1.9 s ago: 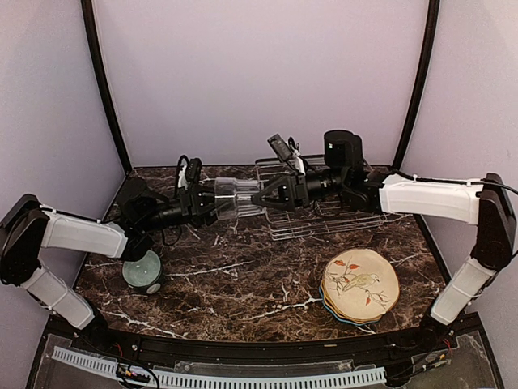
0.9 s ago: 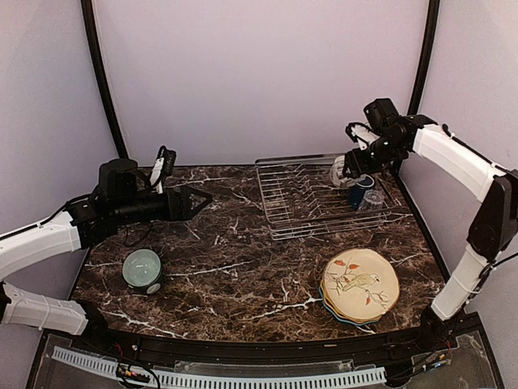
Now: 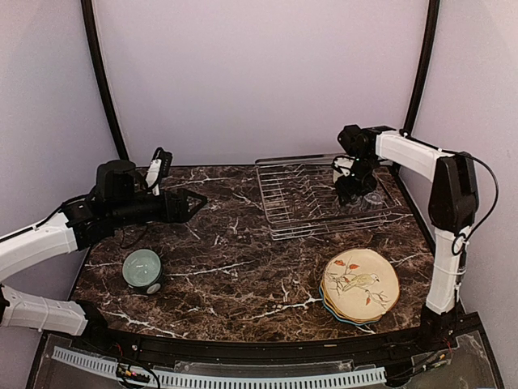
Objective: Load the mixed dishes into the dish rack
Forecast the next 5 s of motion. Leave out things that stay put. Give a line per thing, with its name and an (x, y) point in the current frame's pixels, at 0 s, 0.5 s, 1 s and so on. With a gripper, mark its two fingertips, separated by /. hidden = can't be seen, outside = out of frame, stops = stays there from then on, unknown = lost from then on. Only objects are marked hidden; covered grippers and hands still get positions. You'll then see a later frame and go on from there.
pale green bowl: (142, 271) (142, 271) (142, 271) (142, 271) (142, 271) (143, 272) (150, 274) (178, 278) (195, 276) (200, 275) (200, 275)
robot's left gripper: (185, 199)/(207, 200) (178, 201)/(202, 204) (163, 203)/(191, 208) (136, 217)/(165, 224) (117, 237)/(142, 245) (126, 254)/(145, 262) (142, 257)/(155, 261) (171, 260)/(182, 265) (195, 255)/(205, 259) (189, 236)/(204, 244) (189, 240)/(203, 250)
robot's right gripper: (343, 203)/(359, 197) (340, 205)/(360, 196) (338, 199)/(362, 189) (334, 180)/(360, 168) (303, 200)/(327, 184) (296, 200)/(319, 185) (295, 202)/(318, 187) (294, 204)/(318, 190) (293, 210)/(316, 196) (305, 232)/(330, 218) (325, 232)/(351, 225)

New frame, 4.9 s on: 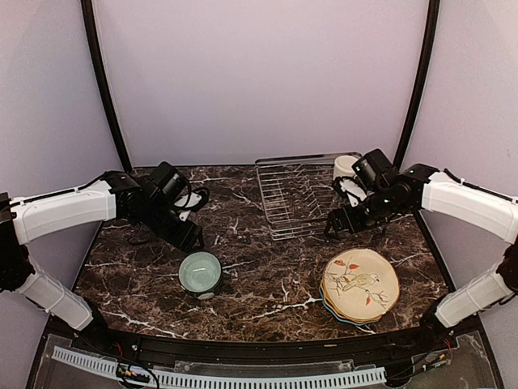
cream plate with bird design: (361, 284) (361, 284) (361, 284) (361, 284) (359, 284) (335, 288) (287, 287) (285, 287) (286, 286) (286, 285) (283, 280)
yellow polka-dot plate: (360, 286) (360, 286) (360, 286) (360, 286) (359, 286) (334, 288) (287, 288) stops
yellow polka-dot plate: (359, 289) (359, 289) (359, 289) (359, 289) (357, 289) (332, 291) (287, 291) stops
blue polka-dot plate: (356, 293) (356, 293) (356, 293) (356, 293) (355, 293) (330, 296) (285, 297) stops
robot's left gripper: (188, 239)/(203, 248) (189, 245)/(201, 255) (189, 244)/(200, 254) (195, 239)/(206, 249) (197, 239)/(208, 249) (198, 239)/(208, 249) (207, 235)/(218, 243) (248, 251)/(259, 258) (256, 267)/(259, 270) (260, 263)/(260, 263) (258, 251)/(258, 251)
robot's right gripper: (325, 235)/(351, 226) (319, 234)/(342, 227) (339, 233)/(364, 231) (366, 255)/(394, 264) (365, 272)/(387, 289) (341, 277)/(362, 291) (290, 268)/(315, 272) (300, 250)/(326, 247) (309, 266)/(334, 262) (309, 266)/(335, 262) (306, 263)/(325, 254)

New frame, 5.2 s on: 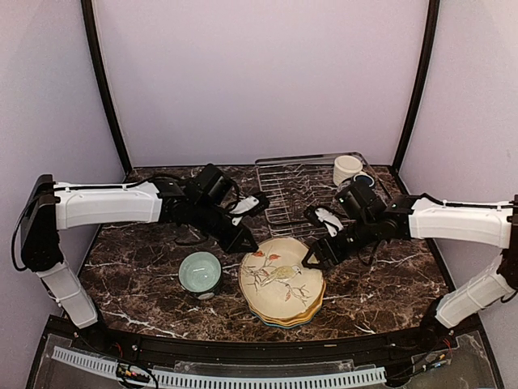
cream plate with bird design: (281, 278) (278, 277) (281, 267) (302, 214) (312, 156) (306, 135) (300, 135) (296, 137) (295, 147) (295, 152) (295, 153)
robot's left gripper: (257, 249)/(257, 249) (258, 248)/(258, 248) (254, 245)/(255, 246) (241, 200)/(255, 217) (233, 194)/(250, 210) (230, 195)/(248, 211) (229, 200)/(247, 216) (228, 201)/(246, 217) stops
robot's right gripper: (303, 264)/(318, 255) (299, 264)/(304, 259) (302, 256)/(302, 256) (324, 216)/(324, 215) (339, 128)/(339, 128) (331, 118)/(331, 118) (317, 132)/(317, 132) (317, 125)/(317, 125) (316, 135)/(316, 134) (315, 140)/(315, 140) (314, 142)/(314, 141)

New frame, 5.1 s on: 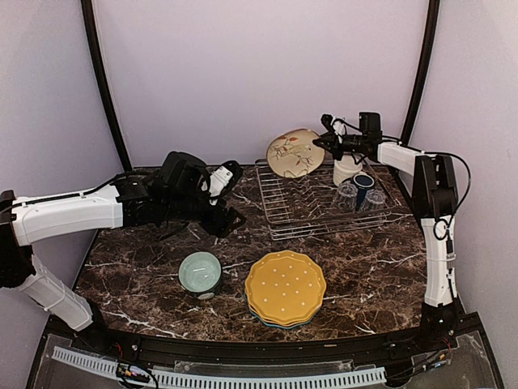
cream plate with bird design: (295, 153) (295, 164) stops
yellow polka-dot plate: (285, 288) (285, 288) (285, 288) (285, 288) (285, 288) (285, 287) (285, 283) (281, 272) (278, 269) (279, 264) (283, 231)
robot's left gripper: (227, 205)/(245, 221) (227, 205)/(245, 221) (226, 207)/(244, 223) (242, 241)/(255, 253) (256, 264)/(261, 269) (262, 266)/(264, 269) (263, 263)/(264, 264) (258, 245)/(259, 245) (254, 244)/(254, 244) (253, 241)/(254, 242) (246, 213)/(256, 224)
robot's right gripper: (314, 142)/(314, 141) (314, 152)/(316, 148) (310, 153)/(319, 139) (315, 141)/(336, 126) (319, 206)/(338, 191) (317, 217)/(335, 204) (317, 225)/(335, 213) (307, 244)/(318, 236) (301, 253)/(308, 248) (300, 249)/(301, 249) (303, 223)/(304, 222)

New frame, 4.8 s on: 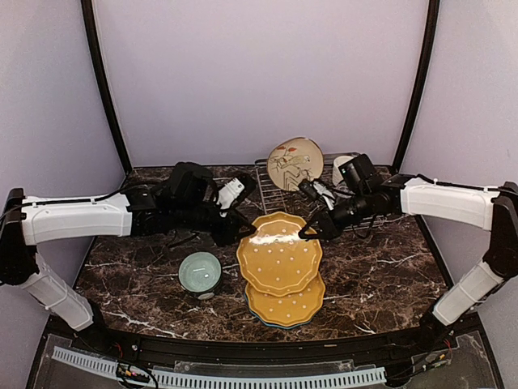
yellow polka-dot plate: (279, 254) (292, 184) (301, 144) (298, 145) (299, 150) (299, 159) (297, 164) (296, 168) stops
robot's left gripper: (249, 223)/(256, 230) (227, 191)/(246, 208) (224, 192)/(244, 209) (225, 198)/(245, 216) (225, 199)/(245, 217) (225, 202)/(244, 219) (224, 202)/(244, 219) (224, 203)/(243, 220) (223, 203)/(243, 221) (239, 230)/(256, 247) (260, 258)/(269, 268)
robot's right gripper: (301, 233)/(302, 232) (315, 165)/(316, 163) (321, 128)/(323, 125) (314, 131)/(315, 128) (316, 134)/(317, 131) (315, 144)/(315, 141) (312, 157)/(312, 154) (312, 154)/(314, 148) (317, 141)/(322, 132) (303, 179)/(314, 166) (313, 264)/(324, 255)

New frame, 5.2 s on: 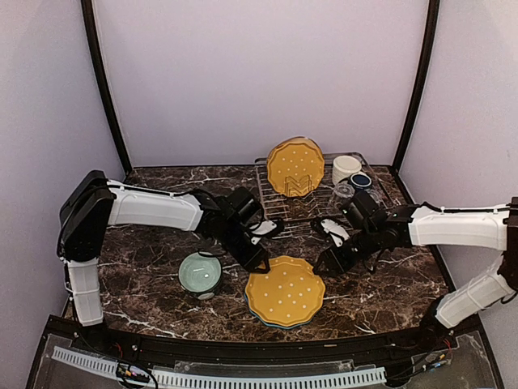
yellow polka-dot plate: (285, 291) (283, 290) (280, 290) (274, 282) (275, 278) (284, 256) (303, 196) (314, 153) (311, 149) (307, 153) (305, 156)
robot's left gripper: (262, 265)/(269, 271) (267, 268)/(268, 268) (266, 262)/(266, 263) (258, 251)/(259, 251) (259, 246)/(259, 247) (256, 228)/(261, 235) (238, 198)/(257, 217) (228, 199)/(251, 219) (222, 202)/(246, 221) stops
robot's right gripper: (314, 271)/(325, 264) (313, 273)/(324, 266) (311, 270)/(326, 262) (298, 268)/(311, 259) (292, 265)/(295, 263) (299, 253)/(301, 252) (323, 178)/(325, 174) (333, 139)/(335, 135) (326, 134)/(327, 130) (321, 146)/(322, 142) (320, 145)/(321, 141)

